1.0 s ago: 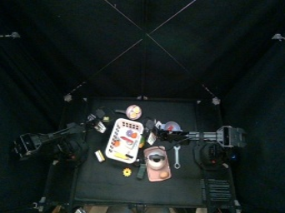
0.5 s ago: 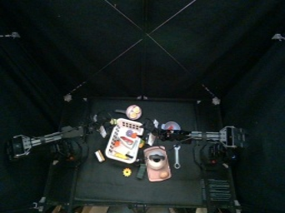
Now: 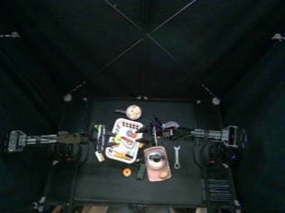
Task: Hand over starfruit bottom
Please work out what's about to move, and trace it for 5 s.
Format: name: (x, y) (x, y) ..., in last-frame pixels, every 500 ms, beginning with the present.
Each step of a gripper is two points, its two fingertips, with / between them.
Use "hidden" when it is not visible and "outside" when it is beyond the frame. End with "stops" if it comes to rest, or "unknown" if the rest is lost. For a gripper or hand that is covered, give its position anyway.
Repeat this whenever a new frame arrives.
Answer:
light green starfruit bottom piece: (118, 139) (126, 141) (129, 138) (133, 134) (134, 133) stops
left gripper: (120, 136)/(119, 142) (127, 139)/(126, 145) (131, 135)/(130, 142) (135, 131)/(135, 138) (136, 131)/(136, 138) (138, 131)/(138, 138) (138, 131)/(138, 138) (138, 132)/(138, 139) (138, 132)/(138, 139) (138, 131)/(138, 141) (137, 131)/(137, 142)

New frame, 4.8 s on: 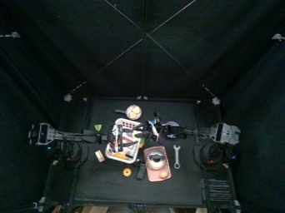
light green starfruit bottom piece: (136, 134) (134, 133) (134, 133) (133, 133) (133, 135) (134, 139) stops
left gripper: (138, 131)/(138, 142) (135, 130)/(136, 141) (134, 129)/(135, 140) (133, 128)/(135, 138) (134, 131)/(135, 140) (136, 135)/(136, 142) stops
right gripper: (133, 129)/(135, 136) (133, 129)/(134, 135) (131, 127)/(133, 134) (131, 127)/(132, 134) (131, 130)/(132, 137) (132, 134)/(133, 143) (132, 135)/(134, 145) (132, 135)/(134, 145) (133, 134)/(134, 145) (133, 135)/(134, 143) (133, 135)/(134, 142)

